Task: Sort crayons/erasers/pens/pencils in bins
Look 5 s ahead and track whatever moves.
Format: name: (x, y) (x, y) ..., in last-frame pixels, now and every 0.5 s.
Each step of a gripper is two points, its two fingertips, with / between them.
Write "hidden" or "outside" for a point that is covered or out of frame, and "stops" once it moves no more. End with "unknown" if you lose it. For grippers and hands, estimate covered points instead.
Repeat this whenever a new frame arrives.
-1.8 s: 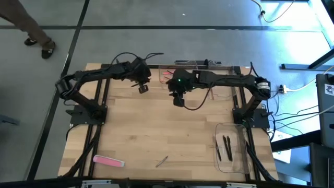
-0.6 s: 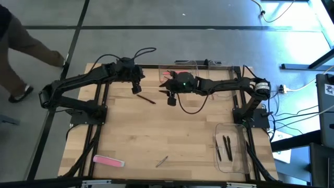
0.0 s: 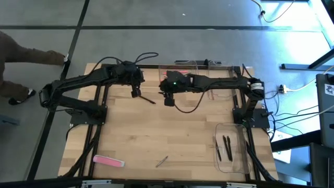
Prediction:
robot's left gripper: (144, 81)/(144, 81) (141, 84)/(141, 84) (133, 85)/(133, 85) (133, 86)/(133, 86) (133, 86)/(133, 86) (133, 86)/(133, 86) (132, 86)/(132, 86) (132, 86)/(132, 86) (132, 86)/(132, 86) (130, 88)/(130, 88) (129, 87)/(130, 89)
robot's right gripper: (159, 93)/(159, 87) (154, 96)/(155, 91) (149, 100)/(150, 95) (150, 104)/(152, 99) (151, 103)/(152, 98) (153, 102)/(154, 99) stops

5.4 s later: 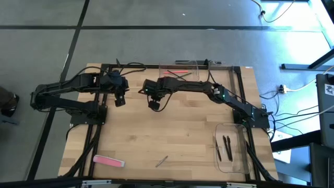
robot's left gripper: (128, 88)/(129, 90) (128, 88)/(128, 90) (127, 88)/(128, 90) (131, 88)/(132, 90) (137, 92)/(137, 93) (140, 95)/(140, 97) (142, 97)/(142, 99) (148, 101)/(148, 103) (149, 102)/(148, 104) (149, 102)/(148, 104) (148, 95)/(148, 97)
robot's right gripper: (154, 97)/(155, 95) (157, 100)/(158, 99) (170, 103)/(171, 102) (173, 109)/(174, 108) (194, 109)/(195, 108) (212, 130)/(214, 129) (228, 148)/(229, 148) (234, 155)/(236, 154) (228, 153)/(229, 153) (223, 153)/(227, 153) (224, 151)/(229, 151)

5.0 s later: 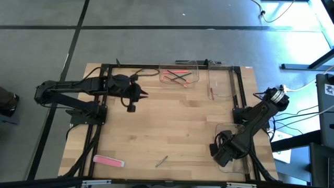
pink and white stapler: (109, 161) (109, 161) (109, 161) (109, 161) (109, 161) (109, 161) (109, 160) (112, 152) (113, 150) stops
robot's left gripper: (148, 95)/(148, 97) (142, 72)/(142, 74) (140, 69)/(140, 70) (139, 69)/(140, 71) (137, 69)/(139, 71) (140, 69)/(142, 71) (142, 71)/(143, 73) (139, 68)/(141, 70) (140, 70)/(141, 72) (139, 74)/(141, 76) (140, 77)/(141, 77)
robot's right gripper: (224, 151)/(229, 151) (216, 135)/(220, 134) (199, 114)/(203, 111) (194, 99)/(197, 96) (182, 98)/(184, 94) (181, 90)/(183, 87) (181, 83)/(184, 80) stops

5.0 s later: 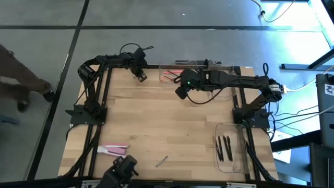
tan crayon: (138, 76) (140, 80) (145, 86) (149, 92) (153, 96) (156, 99) stops
robot's left gripper: (140, 77)/(141, 77) (142, 81)/(142, 81) (147, 87)/(147, 87) (151, 93)/(151, 93) (154, 96)/(154, 96) (157, 99)/(157, 100) stops
robot's right gripper: (181, 83)/(184, 79) (180, 88)/(182, 84) (181, 89)/(183, 85) (180, 94)/(181, 90) (172, 103)/(172, 99) (166, 103)/(166, 99) (163, 101)/(163, 97) (161, 101)/(161, 97) stops

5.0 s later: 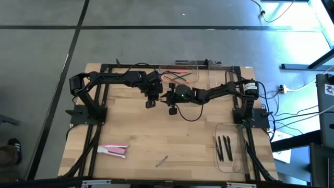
tan crayon: (157, 100) (157, 100) (157, 100) (157, 100) (157, 99) (157, 99) (157, 98) (161, 92) hidden hidden hidden
robot's left gripper: (158, 100)/(158, 100) (158, 100)/(158, 100) (158, 100)/(158, 100) (158, 100)/(158, 100) (158, 100)/(158, 100) (158, 98)/(158, 100) (158, 96)/(158, 99) (153, 91)/(154, 94) (150, 90)/(150, 93) stops
robot's right gripper: (160, 101)/(160, 97) (160, 101)/(160, 97) (160, 100)/(160, 98) (160, 100)/(160, 98) (160, 100)/(160, 98) (160, 100)/(160, 99) (161, 99)/(161, 98) (162, 98)/(162, 97) (181, 83)/(182, 82) (209, 76)/(211, 76) (218, 80)/(219, 80)

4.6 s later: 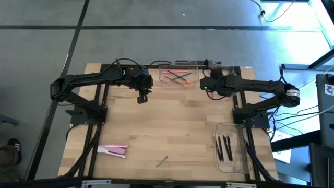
robot's left gripper: (151, 89)/(151, 92) (151, 89)/(151, 92) (151, 89)/(151, 92) (151, 89)/(151, 92) (151, 89)/(151, 92) (151, 89)/(152, 92) (152, 104)/(152, 107) (150, 119)/(150, 122) (147, 129)/(147, 132) (149, 130)/(149, 134) (149, 131)/(149, 135)
robot's right gripper: (213, 76)/(215, 76) (218, 81)/(219, 81) (216, 85)/(217, 85) (216, 86)/(217, 86) (215, 85)/(218, 85) (209, 77)/(211, 76) (191, 101)/(192, 98) (179, 135)/(178, 132) (176, 147)/(175, 143) (175, 149)/(174, 145) (170, 160)/(166, 155)

